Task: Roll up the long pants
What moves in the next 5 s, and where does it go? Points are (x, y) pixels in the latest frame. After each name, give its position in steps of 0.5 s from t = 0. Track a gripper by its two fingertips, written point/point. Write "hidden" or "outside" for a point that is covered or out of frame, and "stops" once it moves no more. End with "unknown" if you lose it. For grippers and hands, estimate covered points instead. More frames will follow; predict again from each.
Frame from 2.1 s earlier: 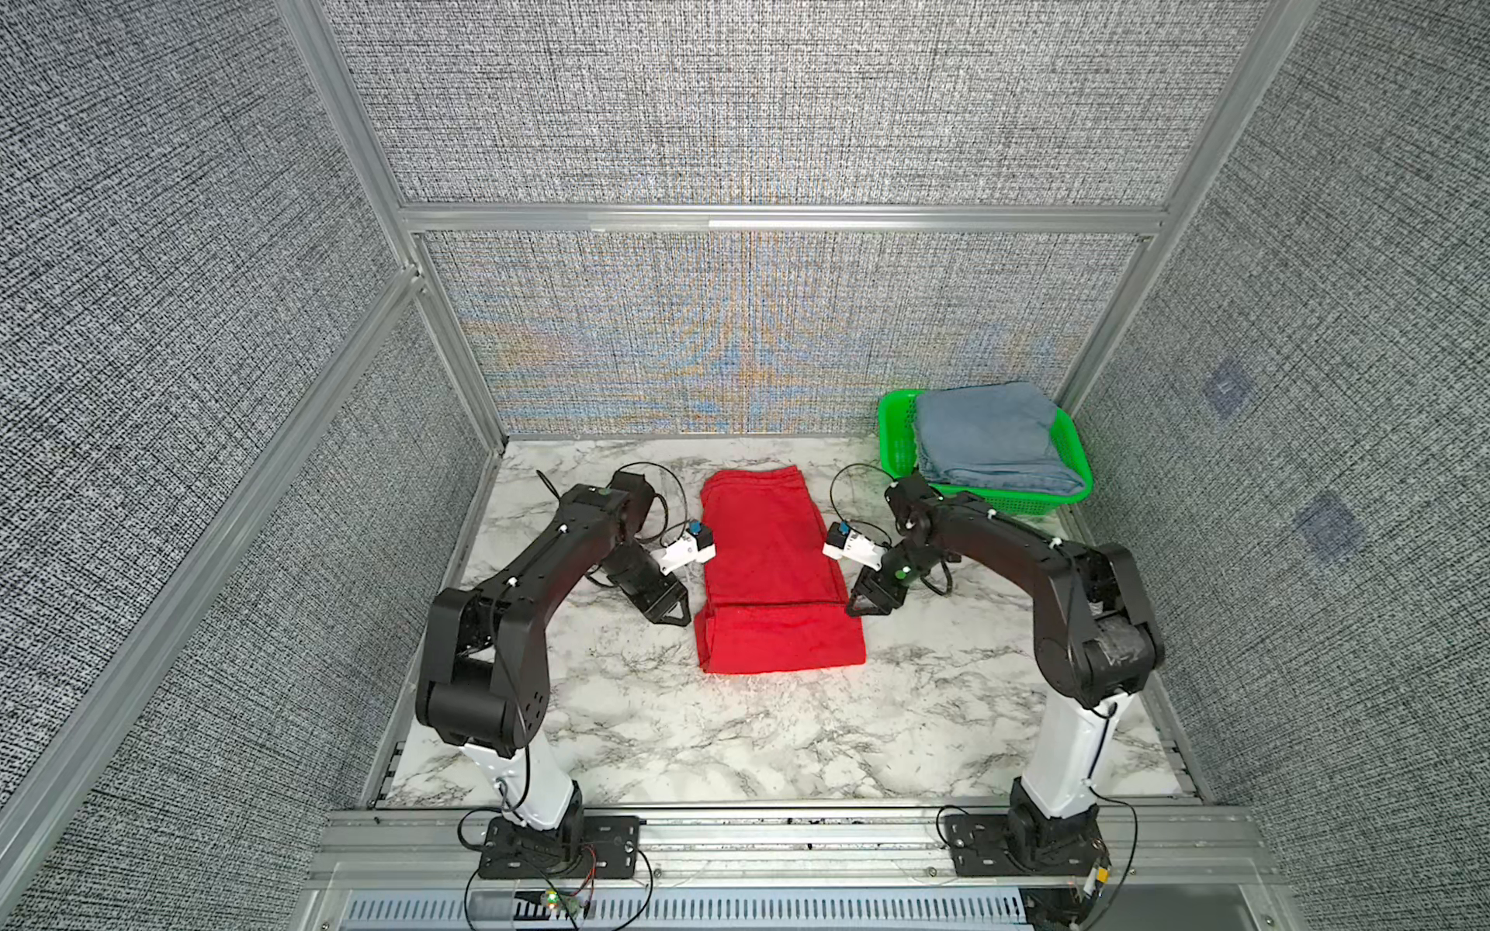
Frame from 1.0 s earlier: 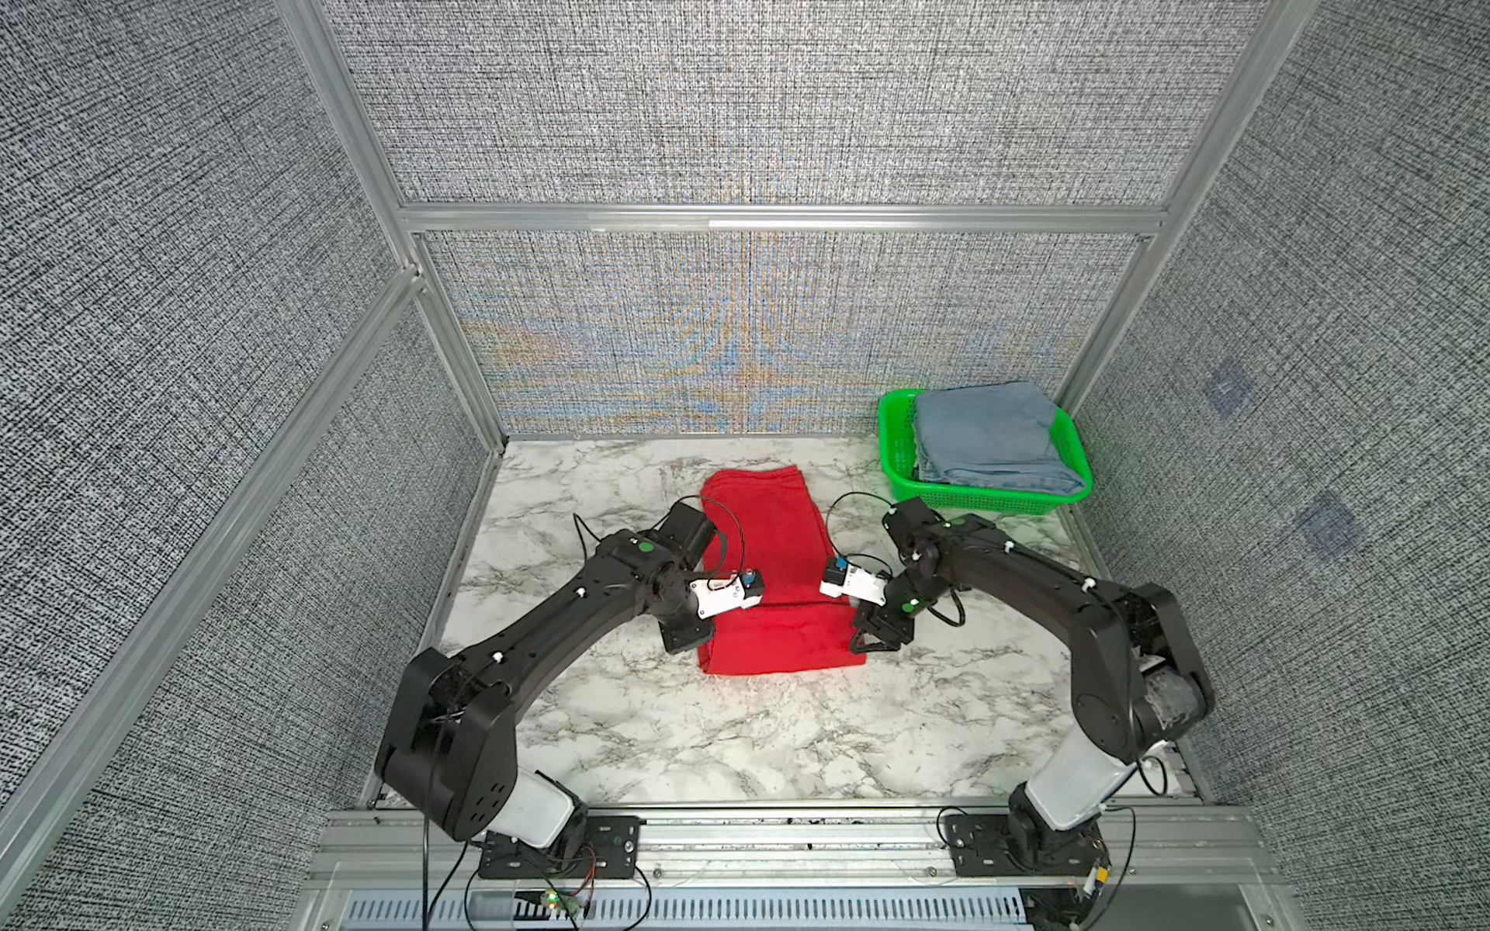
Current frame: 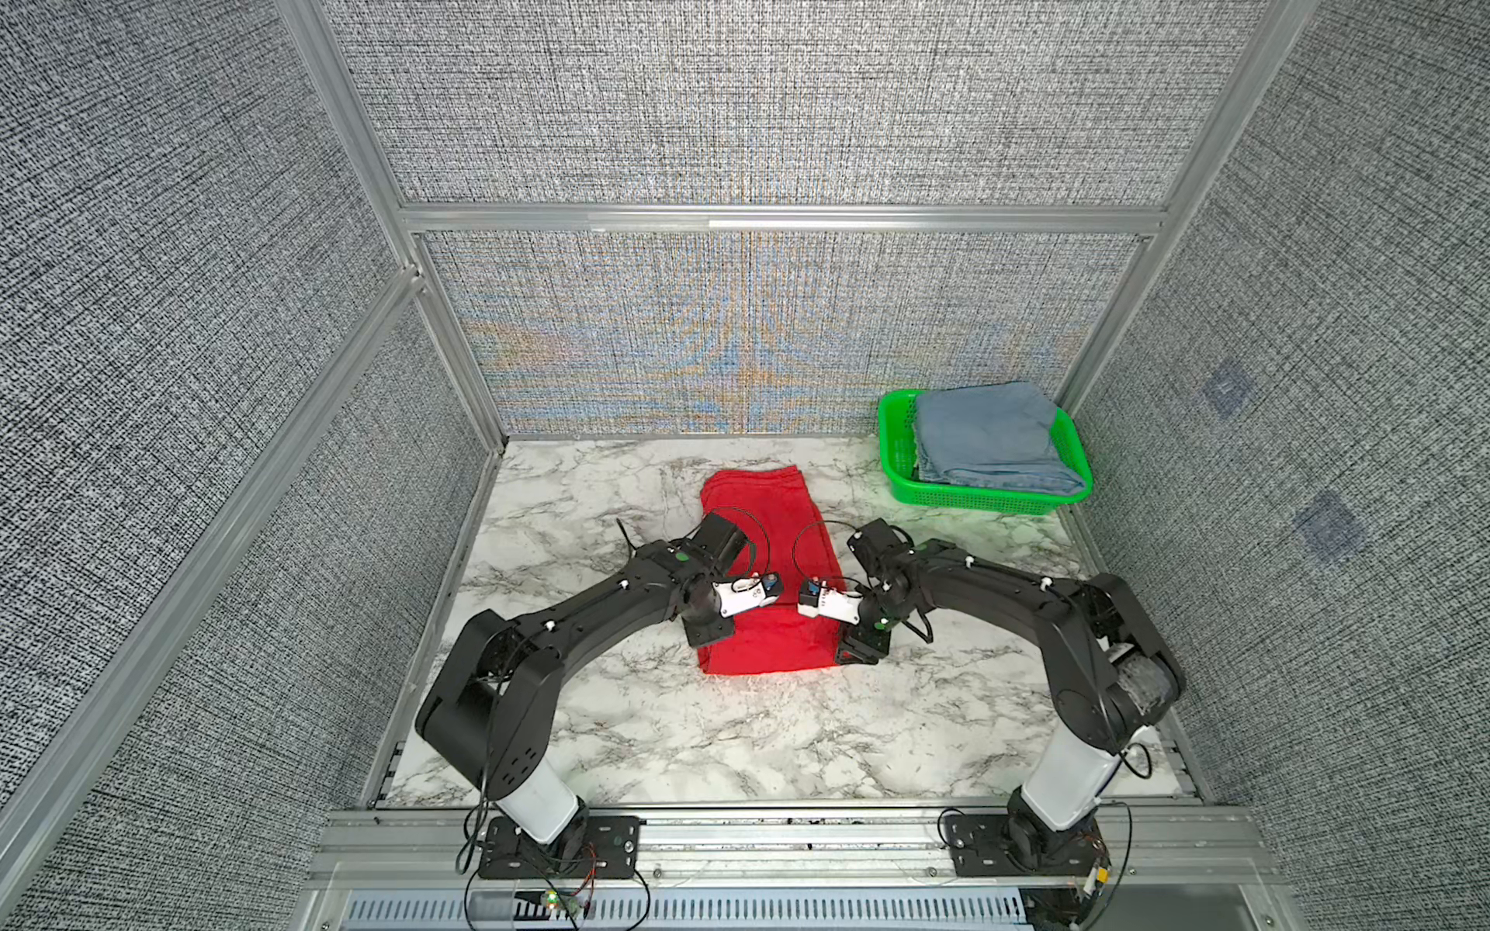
robot's left gripper: (714, 613)/(719, 628) (717, 632)/(721, 642) (719, 640)/(720, 643) (714, 645)/(715, 647) (714, 645)/(716, 648) (713, 645)/(715, 648) (696, 593)/(698, 596) (694, 601)/(700, 608) (693, 589)/(705, 604) stops
robot's right gripper: (837, 661)/(843, 632) (835, 648)/(842, 616) (816, 659)/(819, 622) (794, 683)/(793, 645) (781, 680)/(780, 644) (776, 657)/(777, 644) (767, 639)/(767, 633) (772, 660)/(772, 655) (784, 670)/(784, 665) (782, 658)/(781, 654) (781, 648)/(780, 644)

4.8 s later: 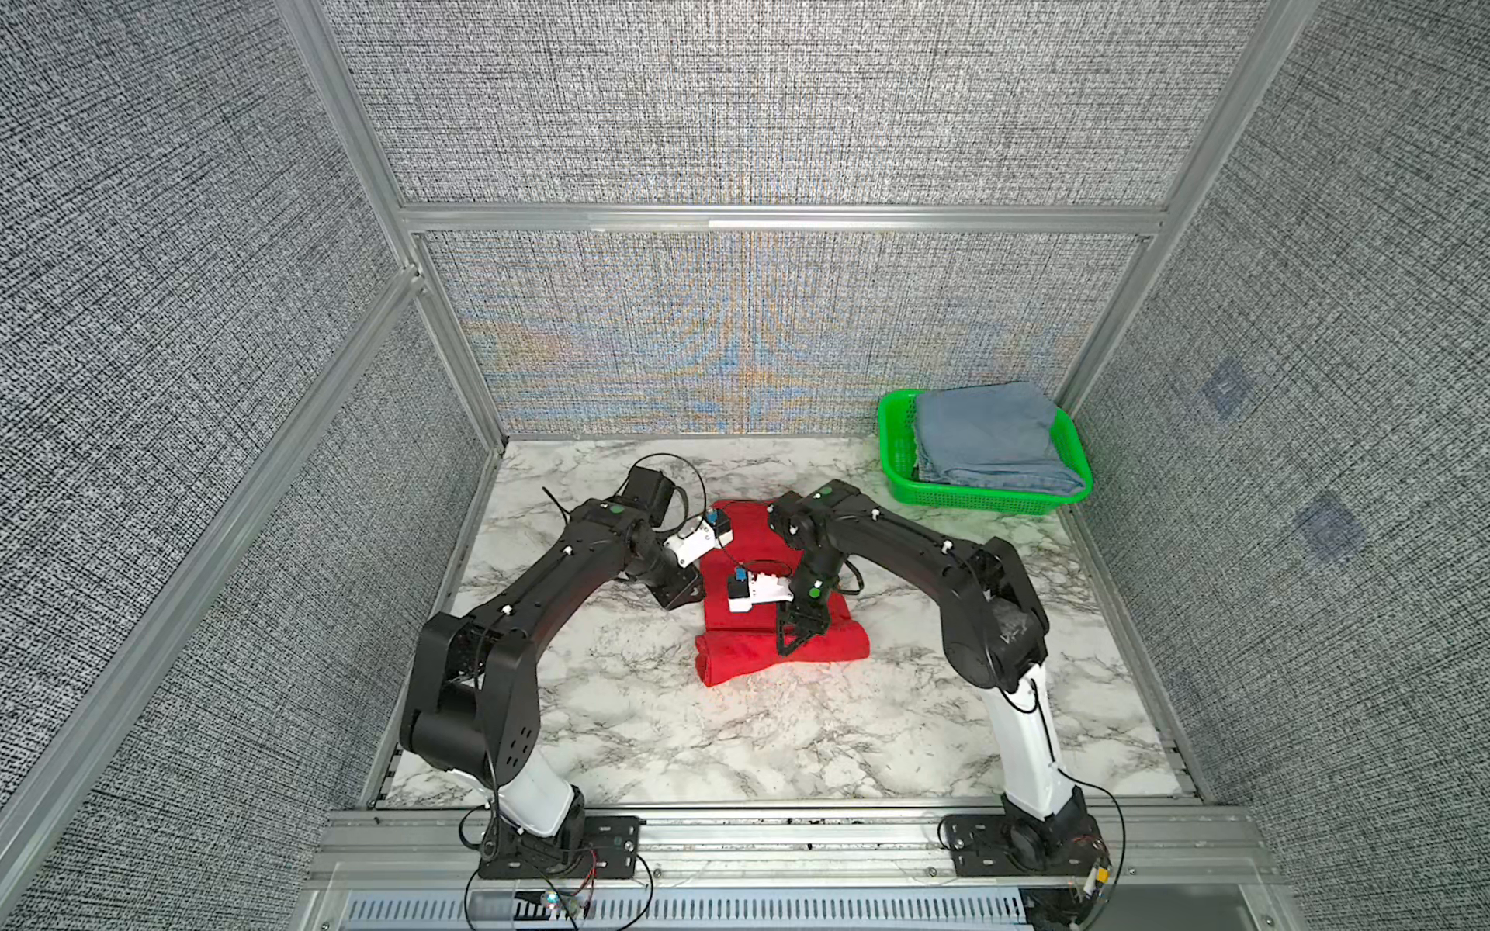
red long pants: (773, 596) (773, 594) (775, 589) (775, 589) (775, 589) (775, 585) (775, 578) (772, 569) stops
robot's left gripper: (691, 584)/(702, 598) (694, 587)/(704, 600) (699, 598)/(705, 608) (730, 612)/(732, 619) (738, 635)/(738, 640) (737, 640)/(738, 643) (728, 626)/(729, 628) (724, 608)/(726, 610) (725, 599)/(727, 600) stops
robot's right gripper: (783, 653)/(783, 649) (781, 645)/(781, 642) (781, 636)/(781, 633) (779, 633)/(780, 631) (779, 633)/(780, 631) (779, 630)/(784, 618) (784, 598)/(792, 580) (805, 578)/(814, 555) (821, 595)/(826, 573) (807, 595)/(811, 572) (786, 616)/(788, 587)

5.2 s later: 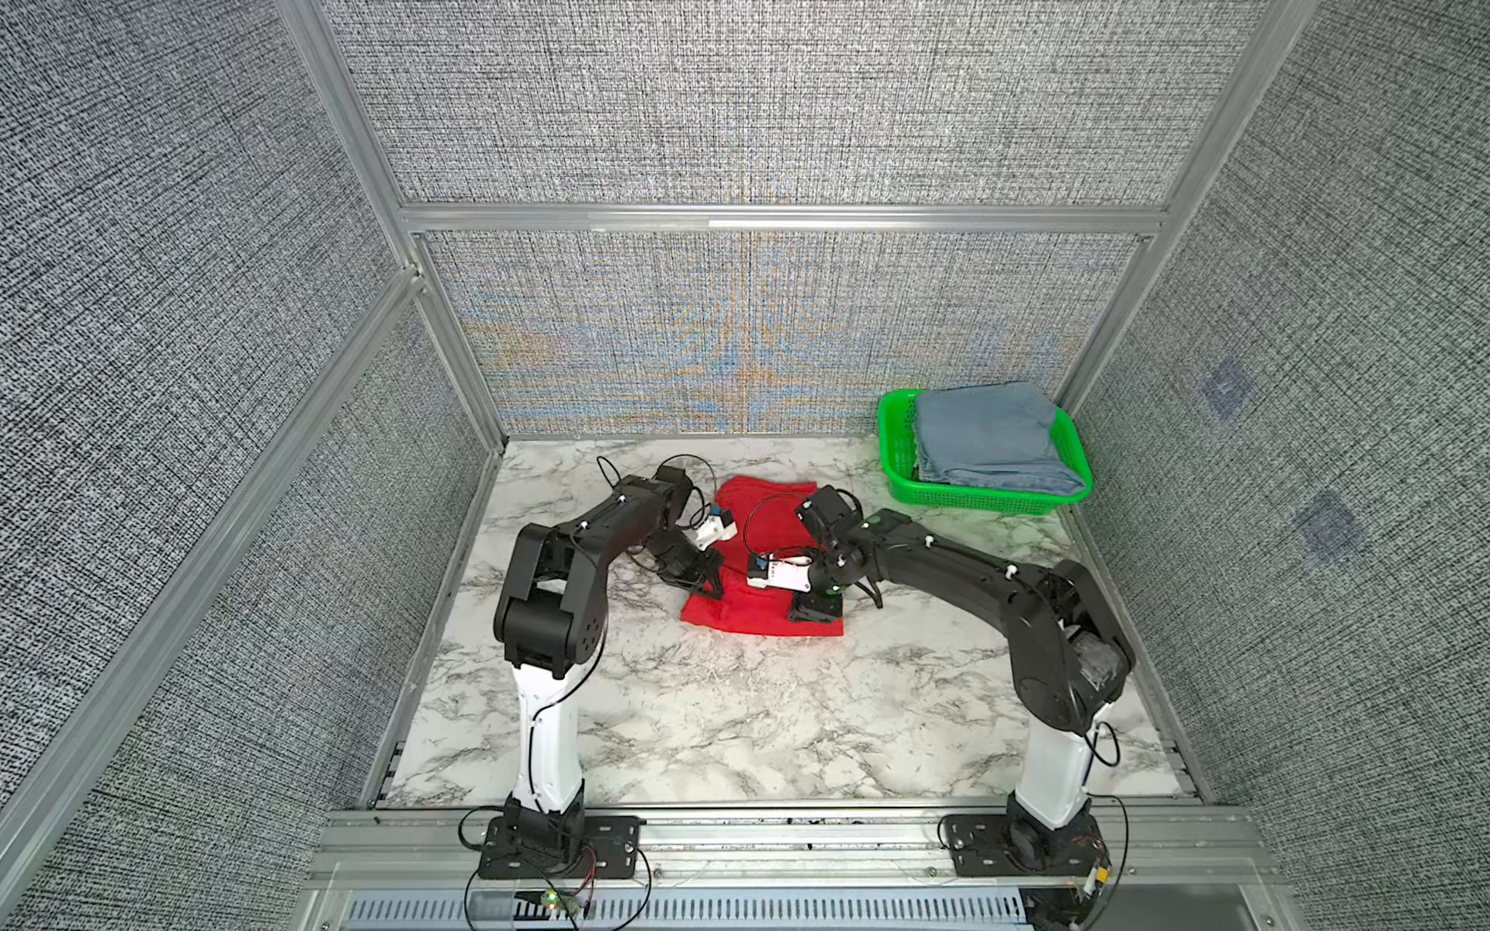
red long pants: (766, 561) (765, 560) (764, 559) (764, 559) (754, 553) (744, 547) (740, 545) (740, 545) (740, 545) (735, 545) (730, 568)
robot's left gripper: (717, 596)/(719, 596) (716, 597)/(719, 597) (715, 597)/(717, 597) (715, 597)/(717, 597) (713, 597)/(715, 597) (710, 596)/(712, 597) (709, 596)/(711, 597) (709, 597)/(711, 597) (710, 597)/(711, 597) (708, 597)/(711, 597) (697, 566)/(699, 566)
robot's right gripper: (791, 618)/(793, 588) (781, 600)/(784, 568) (787, 634)/(787, 602) (790, 645)/(790, 615) (786, 625)/(787, 596) (780, 603)/(781, 586) (787, 616)/(787, 591) (777, 611)/(777, 585) (770, 609)/(769, 581) (764, 586)/(764, 585) (765, 614)/(764, 609)

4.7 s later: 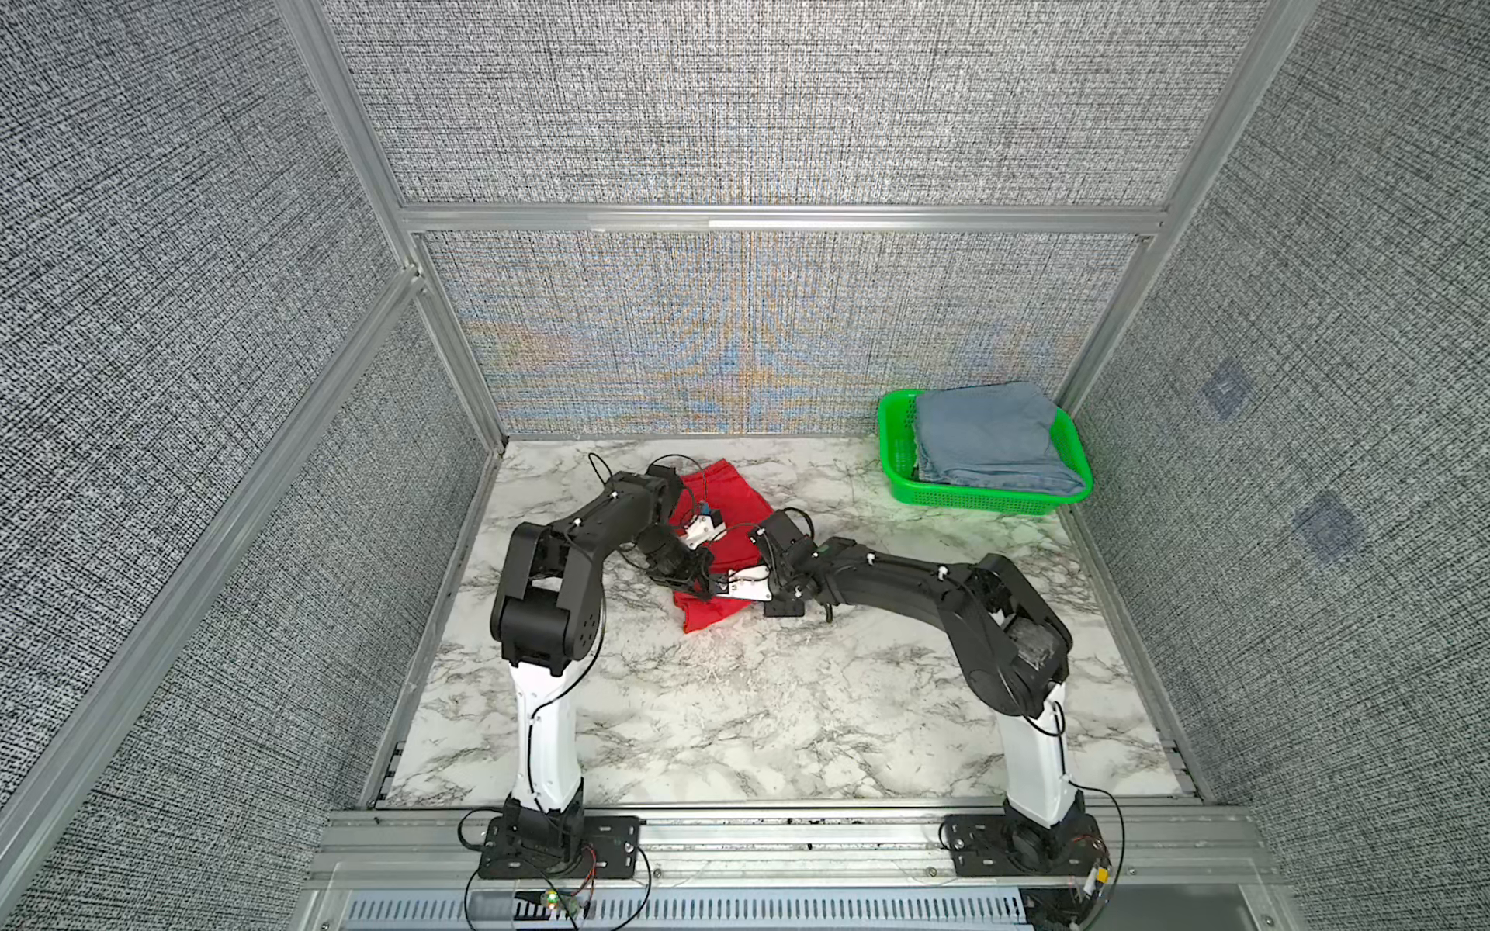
red long pants: (733, 545) (728, 578) (721, 601) (719, 614) (714, 608) (708, 594) (705, 598) (705, 624) (702, 650) stops
robot's left gripper: (707, 596)/(709, 597) (700, 567)/(702, 568) (689, 575)/(691, 576) (667, 556)/(669, 557) (670, 565)/(672, 566) (667, 561)/(669, 562) (666, 561)/(669, 562) (667, 555)/(669, 555) (672, 552)/(674, 552) (659, 573)/(660, 574) (661, 576)/(663, 577)
robot's right gripper: (764, 591)/(763, 587) (761, 621)/(760, 616) (760, 635)/(759, 631) (753, 647)/(752, 643) (744, 630)/(743, 626) (739, 620)/(737, 616) (732, 619)/(730, 614) (749, 659)/(747, 655) (749, 706)/(747, 703) (726, 689)/(724, 686) (722, 689)/(720, 685)

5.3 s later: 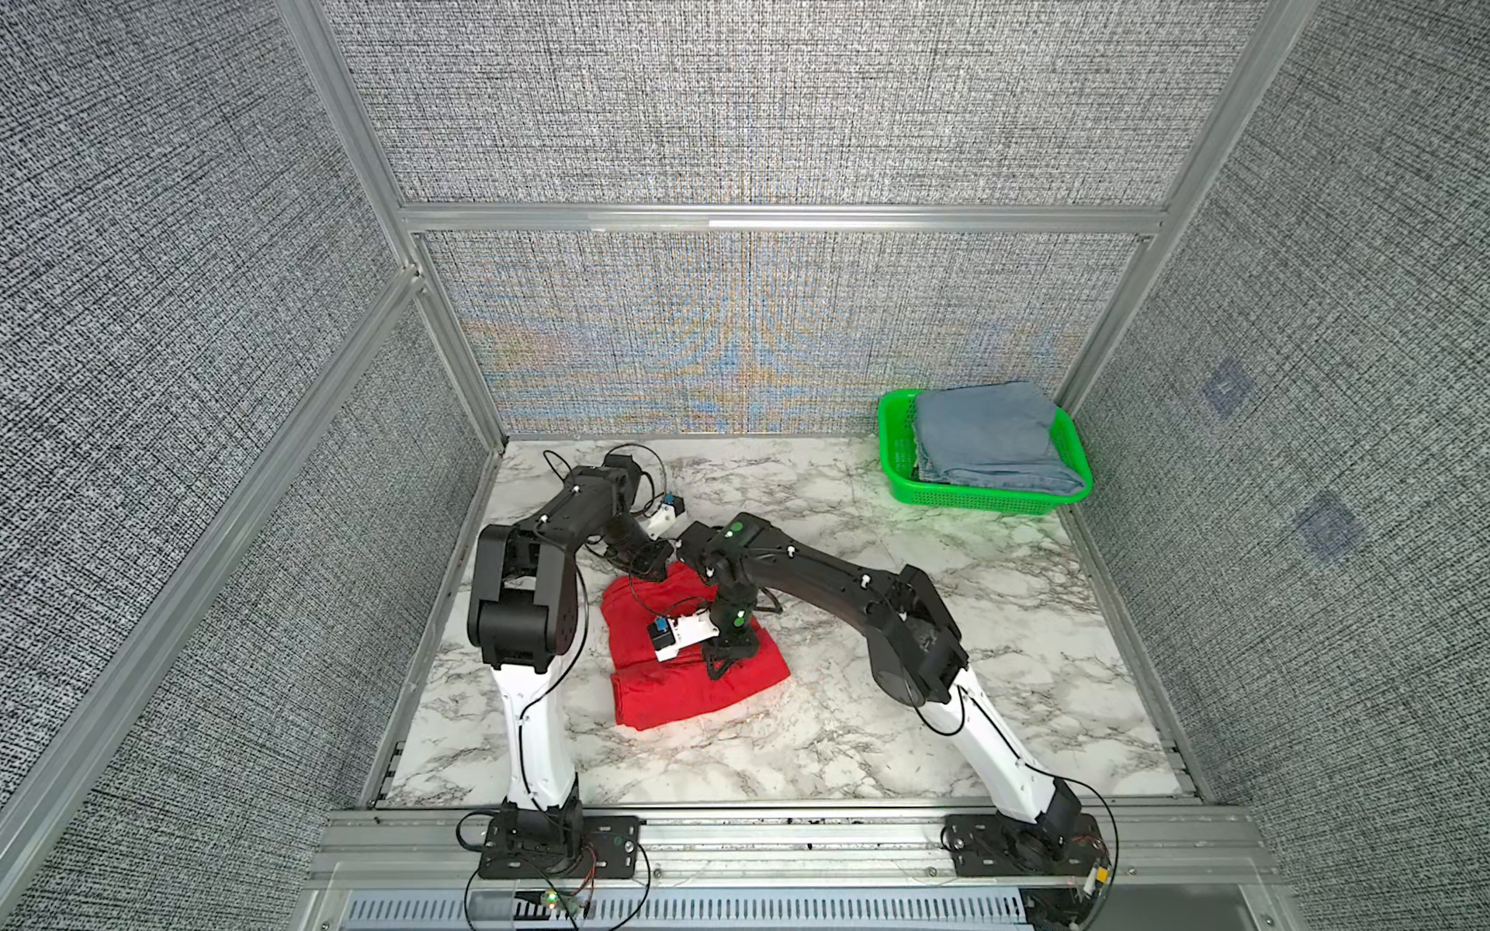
red long pants: (689, 647) (687, 642) (675, 604) (686, 580) (700, 569) (709, 568) stops
robot's left gripper: (662, 580)/(665, 581) (647, 545)/(649, 546) (627, 574)/(629, 576) (634, 599)/(635, 601) (653, 581)/(654, 583) (667, 579)/(669, 581) (682, 560)/(684, 562) stops
robot's right gripper: (715, 673)/(713, 669) (711, 667)/(709, 663) (686, 625)/(685, 621) (695, 598)/(695, 595) (700, 596)/(700, 592) (714, 595)/(715, 593) (712, 596)/(712, 593) (717, 595)/(718, 593) (730, 587)/(733, 569) (720, 566)/(731, 528) (710, 604)/(717, 561)

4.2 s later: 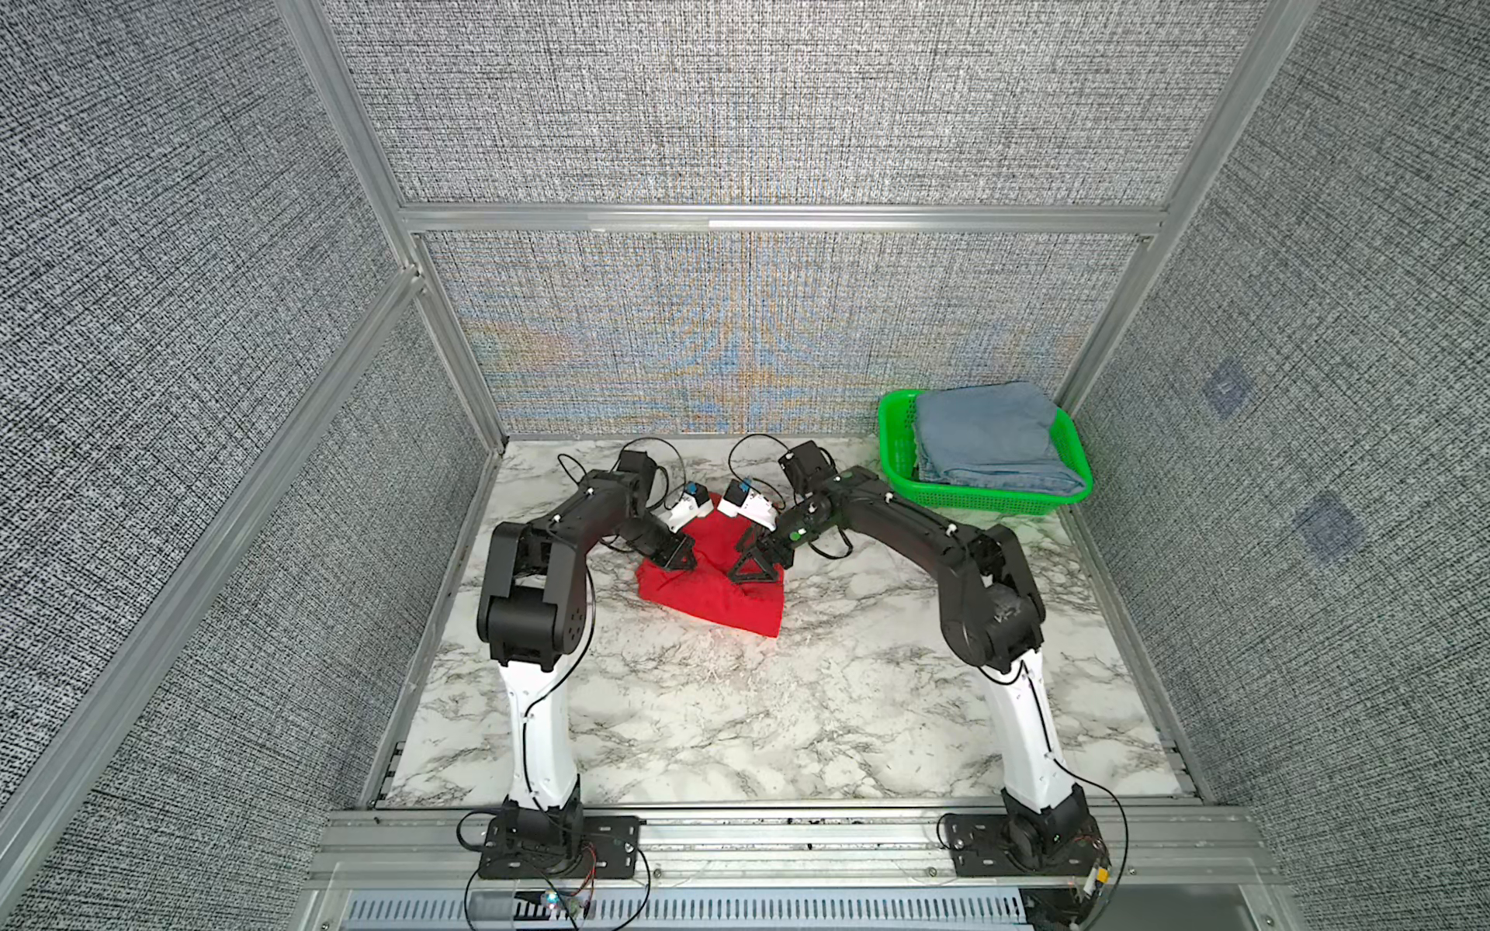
robot's left gripper: (690, 566)/(692, 567) (692, 565)/(694, 565) (692, 566)/(694, 567) (692, 566)/(694, 567) (692, 566)/(694, 567) (678, 543)/(680, 544) (656, 531)/(658, 532) (652, 531)/(654, 532) (664, 544)/(666, 545) (680, 561)/(681, 562) (680, 582)/(681, 584)
robot's right gripper: (729, 577)/(736, 551) (717, 581)/(728, 539) (716, 623)/(720, 579) (714, 627)/(718, 586) (714, 613)/(716, 587) (710, 594)/(710, 586) (706, 609)/(706, 601) (720, 608)/(720, 603) (723, 604)/(723, 601) stops

